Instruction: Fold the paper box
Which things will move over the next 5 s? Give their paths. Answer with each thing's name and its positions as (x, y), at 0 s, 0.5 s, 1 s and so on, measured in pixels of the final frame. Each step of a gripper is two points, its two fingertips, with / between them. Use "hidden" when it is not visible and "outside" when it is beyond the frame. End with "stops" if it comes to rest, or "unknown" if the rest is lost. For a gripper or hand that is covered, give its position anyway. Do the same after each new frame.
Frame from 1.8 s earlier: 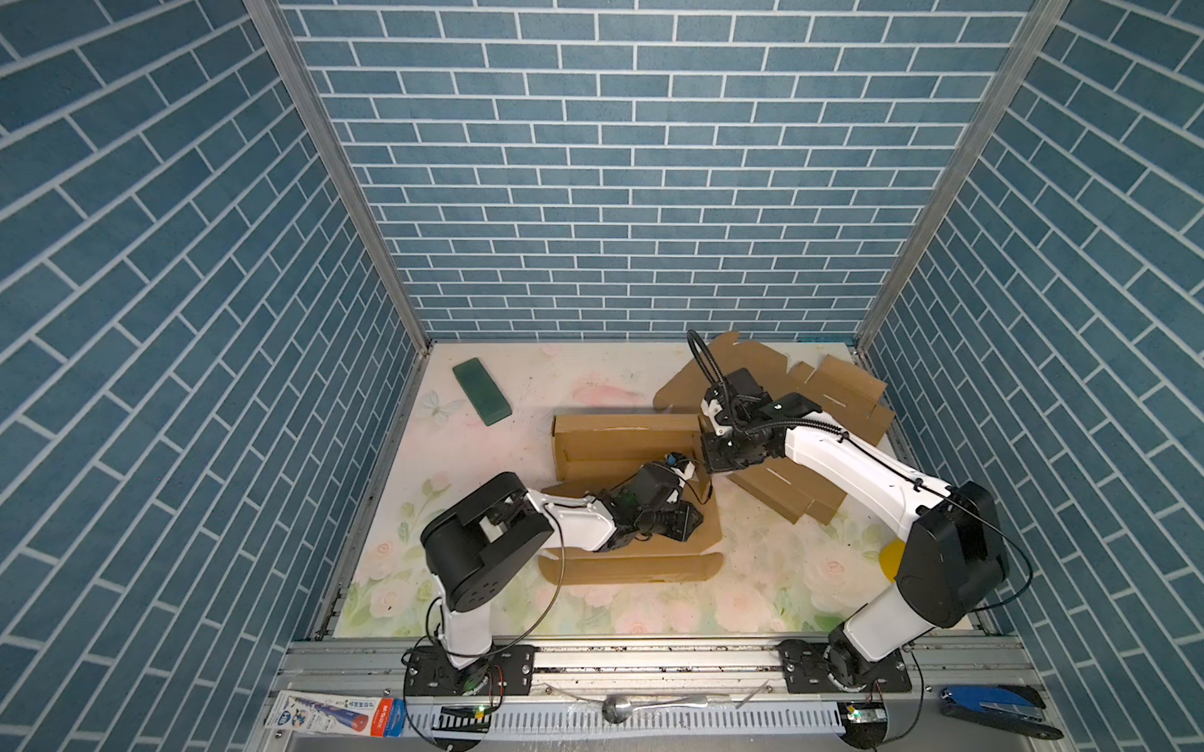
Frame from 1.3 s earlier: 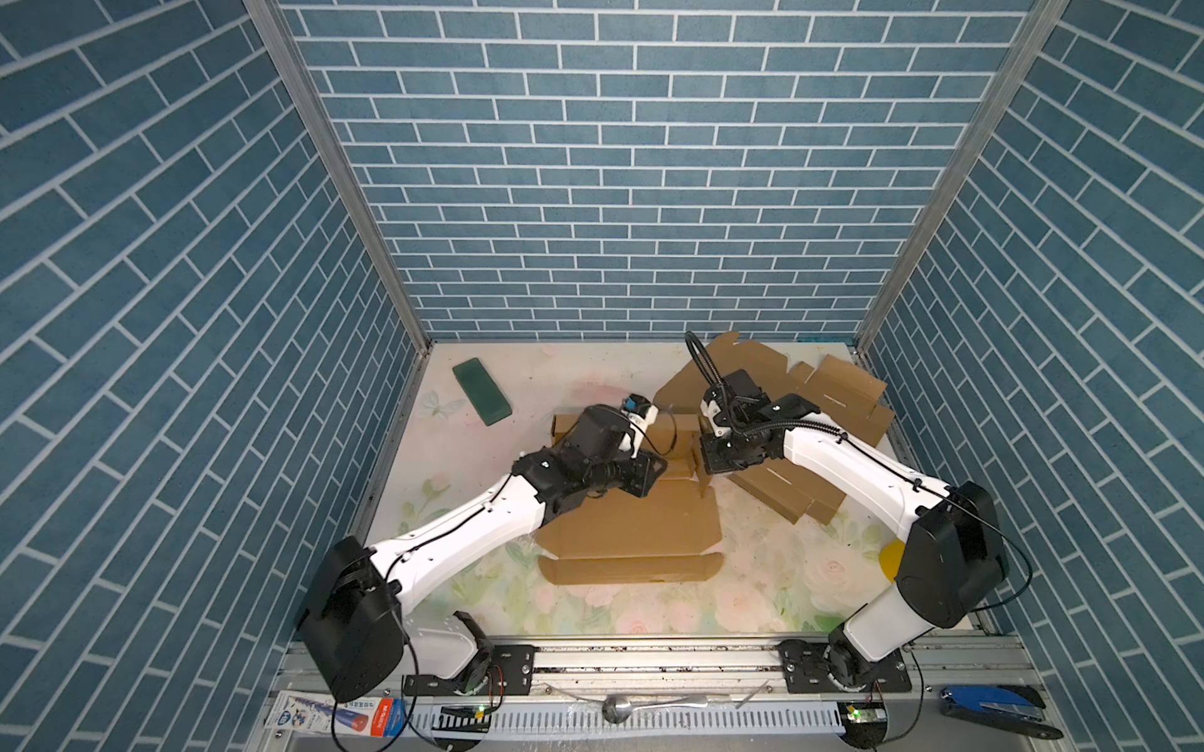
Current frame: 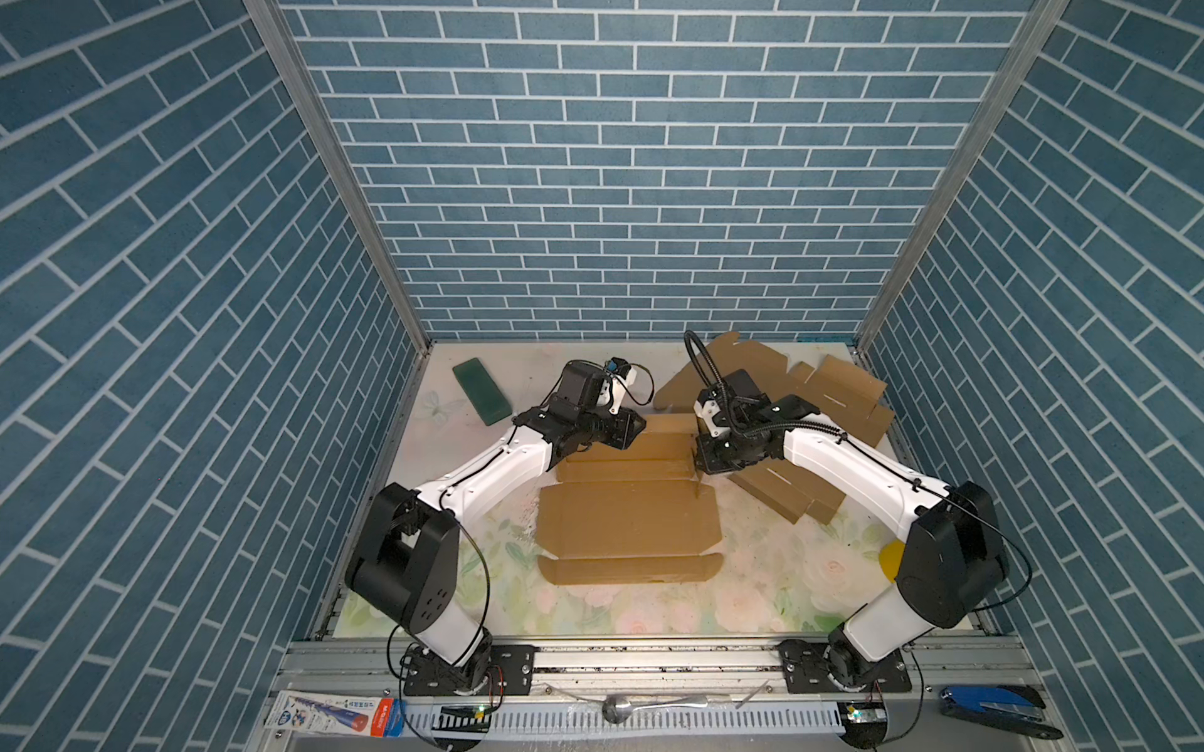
brown cardboard box blank: (630, 496) (630, 496) (630, 496) (632, 498) (634, 497) (637, 495) (636, 495) (639, 499) (656, 510) (653, 510) (651, 497)
robot's left gripper: (632, 420)/(645, 424) (632, 419)/(644, 423) (632, 419)/(644, 423) (632, 419)/(644, 423) (634, 418)/(645, 422) (635, 418)/(646, 422) (633, 417)/(646, 422) (604, 401)/(627, 416) (597, 421)/(616, 443) (597, 438)/(608, 450) (584, 436)/(593, 442)
robot's right gripper: (697, 464)/(707, 462) (734, 421)/(751, 425) (699, 465)/(720, 458) (687, 445)/(705, 439) (689, 434)/(695, 433) (692, 432)/(702, 430) (693, 426)/(694, 426) (684, 426)/(685, 425) (682, 427)/(682, 426) (676, 432)/(680, 430) (662, 433)/(684, 420)

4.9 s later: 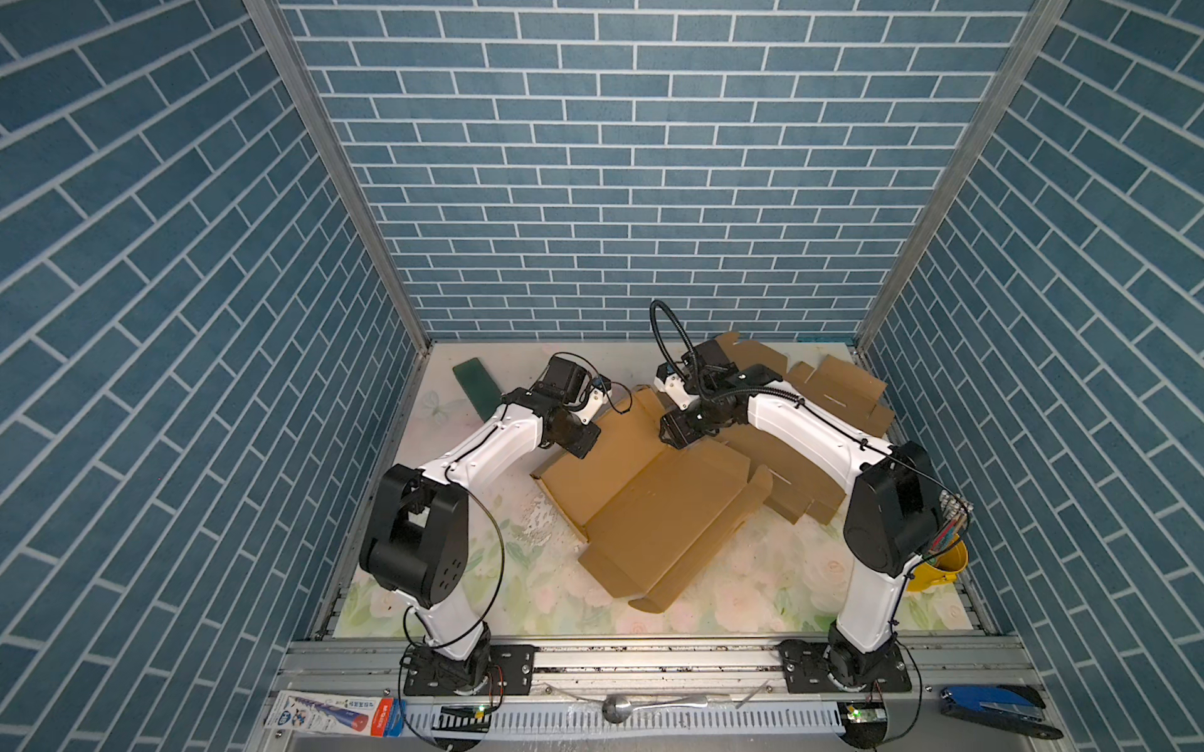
brown cardboard box blank: (649, 500) (660, 487) (664, 483) (651, 453) (635, 450) (634, 451) (635, 448) (639, 441) stops
robot's left gripper: (585, 437)/(594, 443) (583, 470)/(591, 471) (581, 499)/(587, 497) (580, 498)/(583, 495) (581, 498)/(583, 495) (585, 505)/(587, 501) (592, 504)/(593, 501) (599, 497)/(600, 496) (602, 495)/(603, 494) (602, 503)/(612, 492) (579, 497)/(602, 487)
robot's right gripper: (662, 438)/(683, 425) (689, 380)/(714, 375) (711, 407)/(739, 408) (735, 411)/(768, 416) (751, 473)/(783, 489) (705, 504)/(725, 529) (681, 499)/(697, 527) (666, 486)/(683, 512) (668, 491)/(685, 514) stops

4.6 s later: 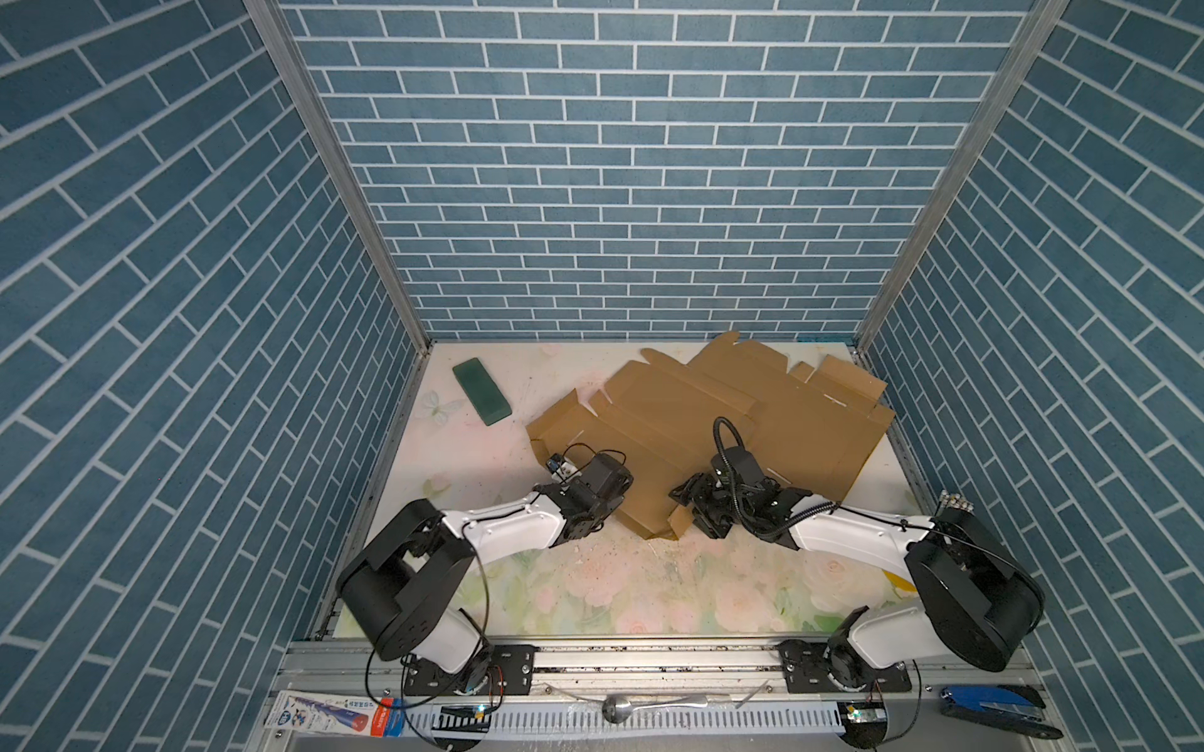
brown cardboard box blank: (641, 438) (641, 440) (641, 440) (640, 438) (640, 438) (635, 447) (630, 461) (628, 466) (627, 474) (614, 473) (611, 482)
robot's left gripper: (597, 504)/(610, 491) (584, 491)/(608, 486) (614, 520)/(622, 548) (621, 509)/(619, 534) (632, 515)/(630, 521) (663, 520)/(663, 523) (662, 536)/(662, 539) (660, 514)/(666, 535) (583, 422)/(603, 436) (561, 413)/(582, 423) (574, 433)/(592, 438)
robot's right gripper: (671, 494)/(687, 515) (674, 497)/(688, 516) (676, 495)/(690, 513) (674, 494)/(687, 512) (678, 491)/(693, 512) (706, 486)/(726, 510) (723, 476)/(742, 498) (713, 498)/(741, 511) (718, 498)/(719, 497) (707, 423)/(708, 422) (679, 380)/(686, 365)

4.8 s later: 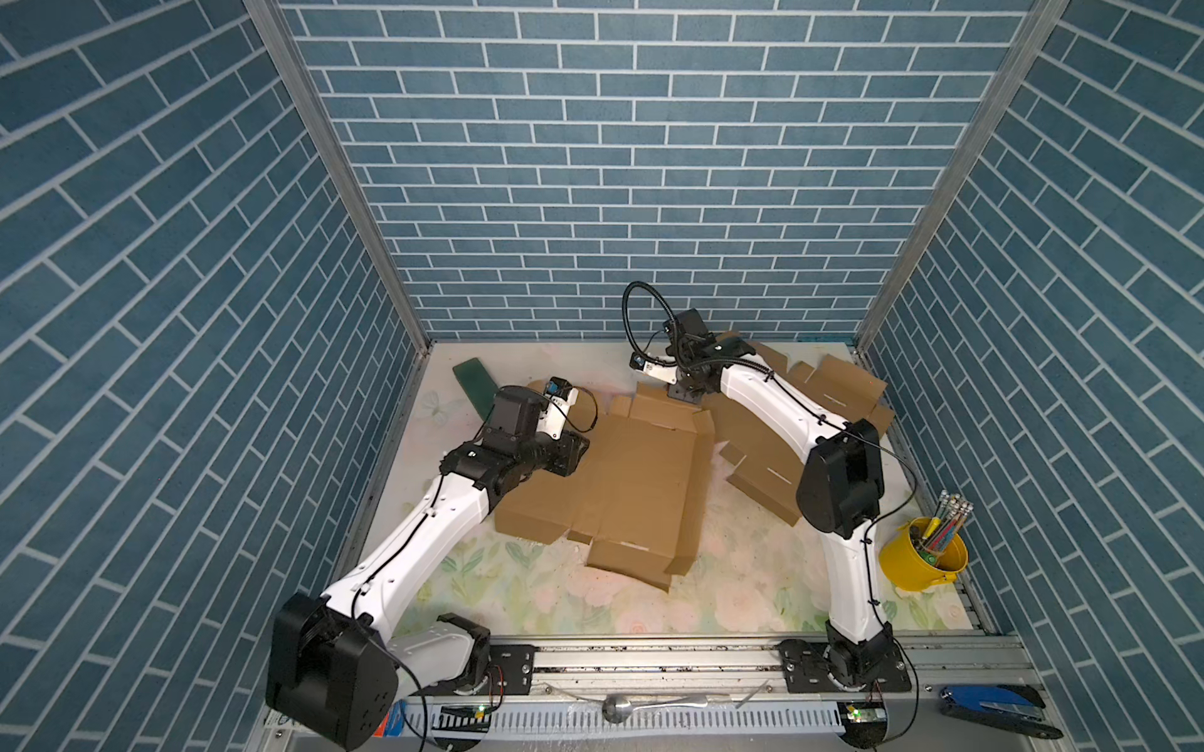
brown cardboard box blank: (613, 481) (608, 482) (603, 483) (611, 485) (631, 501) (653, 519) (659, 522) (664, 527) (667, 533) stops
robot's left gripper: (568, 436)/(587, 443) (584, 453)/(598, 456) (577, 509)/(590, 509) (582, 493)/(598, 494) (549, 410)/(569, 411) (546, 426)/(569, 425) (558, 385)/(579, 386) (584, 409)/(600, 408) (588, 429)/(604, 427) (594, 448)/(613, 446) (576, 447)/(597, 444)
robot's right gripper: (678, 385)/(682, 372) (714, 406)/(726, 401) (697, 481)/(720, 489) (699, 487)/(700, 487) (717, 451)/(717, 451) (709, 444)/(709, 443) (707, 448)/(708, 448) (698, 434)/(698, 434) (689, 430)/(690, 430) stops

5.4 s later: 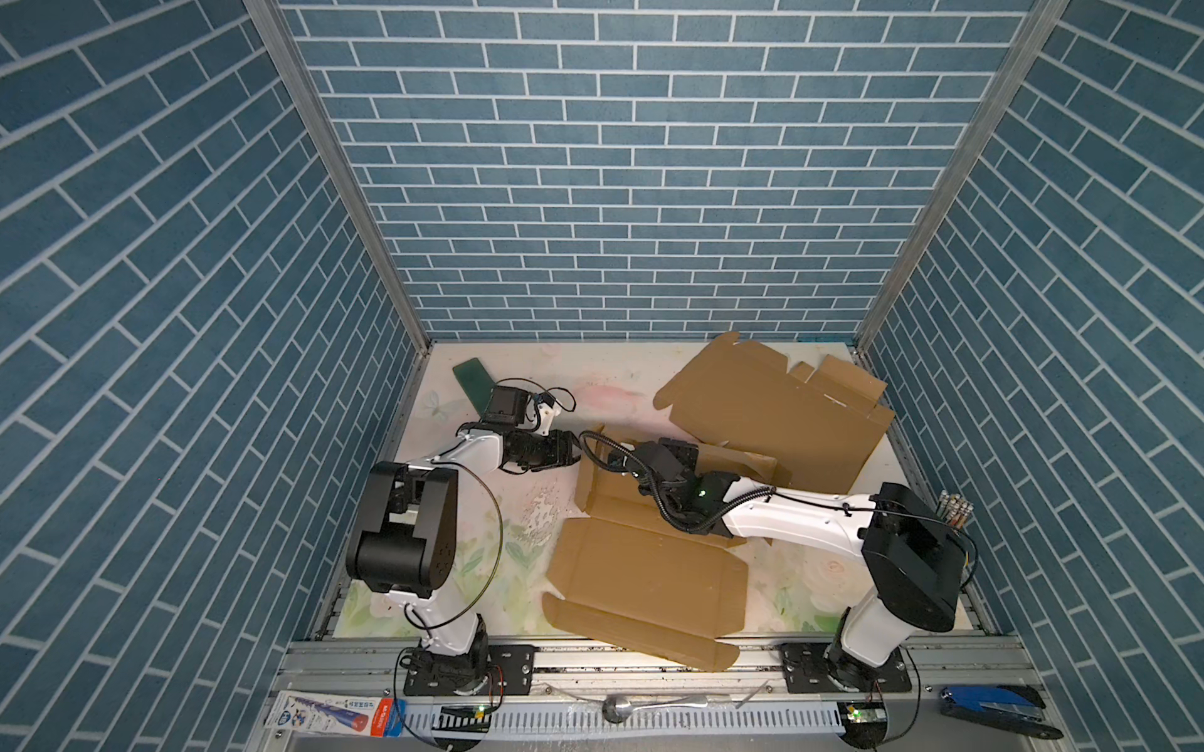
brown cardboard box blank: (662, 543) (665, 520) (662, 513) (662, 515) (662, 515) (663, 517) (665, 515) (664, 511) (658, 513) (660, 514) (665, 521)
robot's left gripper: (565, 457)/(587, 452) (557, 460)/(580, 457) (542, 456)/(567, 454) (537, 429)/(562, 427) (568, 444)/(591, 449) (574, 457)/(598, 463) (543, 424)/(569, 430) (532, 419)/(556, 418) (540, 430)/(564, 432) (548, 424)/(571, 429) (561, 434)/(582, 439)

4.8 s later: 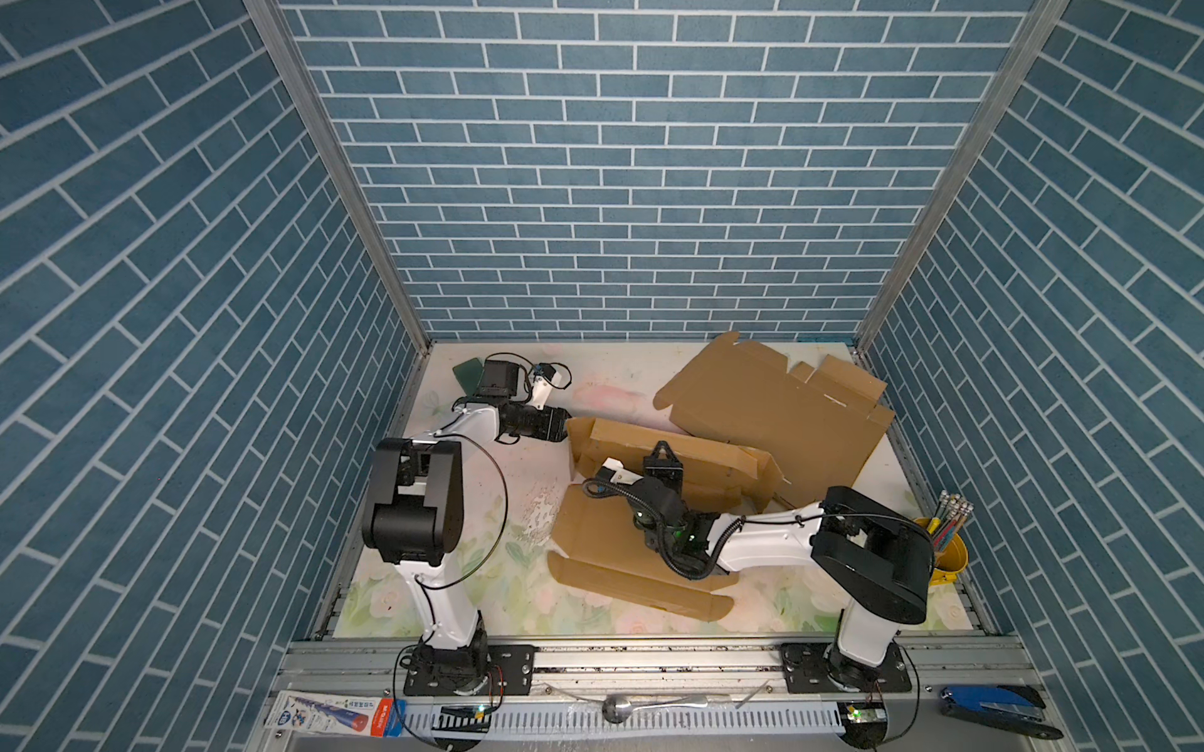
brown cardboard box blank: (660, 515) (669, 530) (668, 538) (668, 540) (668, 540) (666, 543) (662, 545) (661, 545) (652, 539) (634, 526) (634, 526)
robot's left gripper: (556, 421)/(577, 425) (573, 446)/(596, 452) (571, 454)/(595, 459) (575, 475)/(597, 477) (590, 469)/(612, 475) (582, 474)/(604, 483) (572, 486)/(595, 493) (579, 484)/(595, 488) (580, 477)/(582, 478) (562, 472)/(565, 472) (557, 480)/(559, 480)
robot's right gripper: (663, 443)/(663, 443) (669, 444)/(669, 444) (670, 446)/(670, 446) (672, 444)/(672, 443) (673, 444)/(673, 443) (669, 448)/(669, 447) (659, 466)/(659, 466) (661, 468)/(661, 467) (660, 466)/(663, 454) (685, 430)/(708, 418) (696, 441)/(729, 443)

